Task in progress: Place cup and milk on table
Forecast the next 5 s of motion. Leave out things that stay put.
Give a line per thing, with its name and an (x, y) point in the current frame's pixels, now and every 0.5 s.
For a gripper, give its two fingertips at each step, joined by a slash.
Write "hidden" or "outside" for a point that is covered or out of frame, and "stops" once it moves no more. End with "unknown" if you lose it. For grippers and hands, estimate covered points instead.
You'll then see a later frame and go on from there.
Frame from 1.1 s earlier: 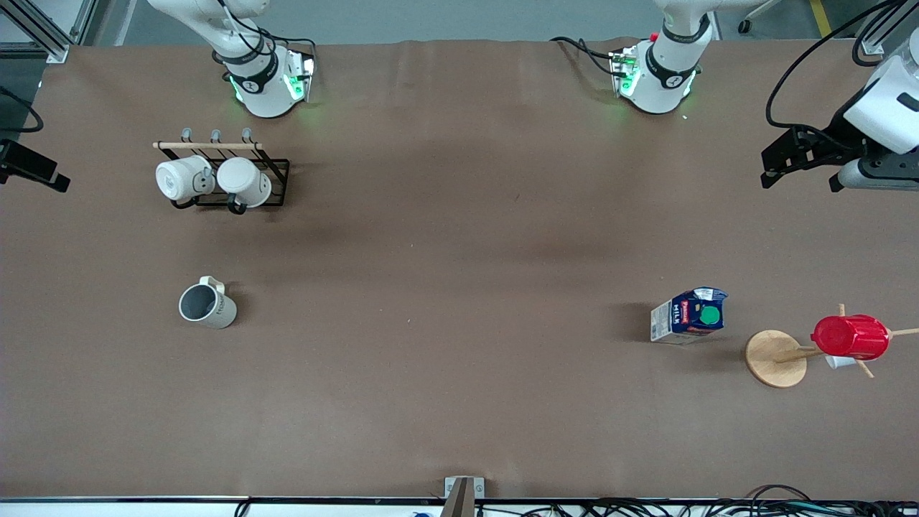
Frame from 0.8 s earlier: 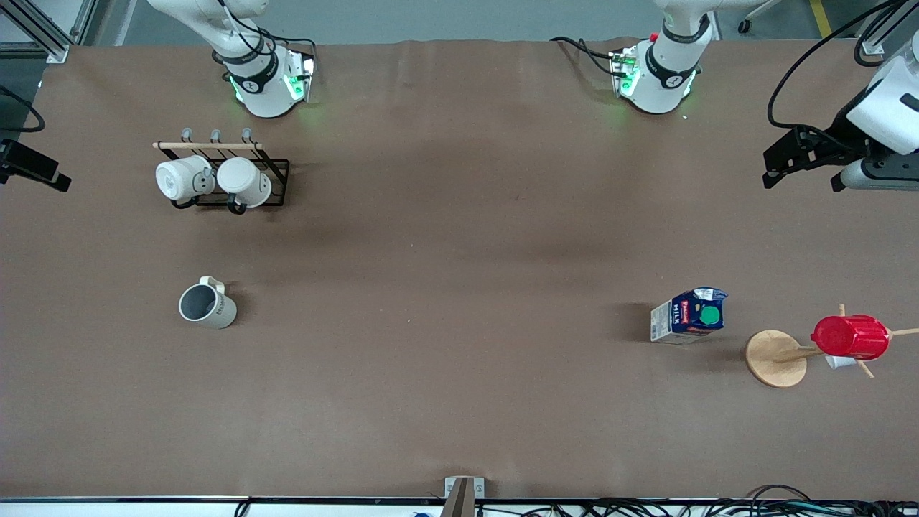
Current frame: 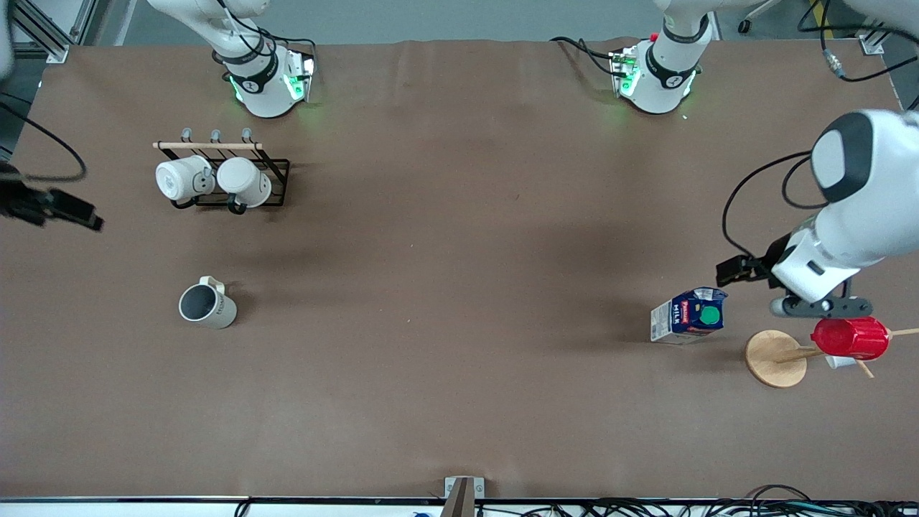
grey mug: (207, 303) (207, 303) (207, 303) (207, 303) (269, 304) (349, 304) (416, 293) (453, 278) (449, 286) stops
blue milk carton: (686, 316) (686, 316) (687, 316) (701, 308) (699, 303) (692, 300) (643, 290) (565, 278) (530, 282) (510, 285) (498, 286)
robot's left gripper: (718, 280)/(765, 280) (690, 305)/(732, 307) (690, 306)/(709, 308) (700, 304)/(716, 305) (722, 286)/(739, 288) (721, 288)/(739, 290) (655, 280)/(672, 282) (549, 265)/(565, 264) (525, 272)/(540, 271) (506, 276)/(521, 275) (495, 277)/(510, 276)
robot's right gripper: (45, 218)/(97, 222) (129, 290)/(172, 290) (156, 307)/(196, 306) (179, 310)/(195, 309) (187, 310)/(189, 310) (296, 315)/(299, 315) (408, 296)/(410, 296) (437, 277)/(439, 277) (431, 286)/(434, 287) (417, 286)/(444, 289) (291, 284)/(335, 300)

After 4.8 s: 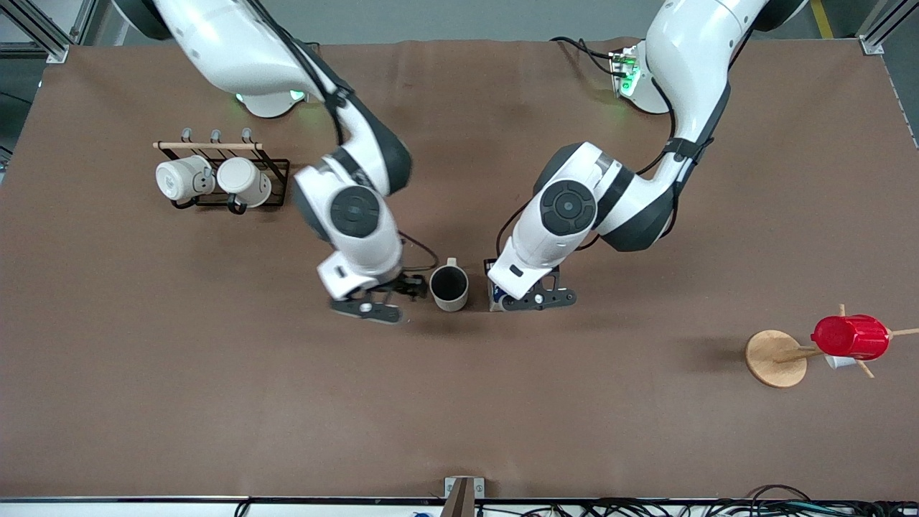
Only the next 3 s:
robot's left gripper: (502, 277)/(517, 275) (484, 278)/(499, 277) (475, 282)/(506, 279) (557, 307)/(606, 300) (710, 242)/(773, 235) (764, 172)/(826, 174) (756, 145)/(817, 150)
robot's right gripper: (369, 287)/(411, 296) (166, 270)/(215, 288) (21, 221)/(75, 238) (17, 197)/(70, 210) (16, 194)/(72, 205) (12, 182)/(70, 189) (10, 183)/(69, 188)

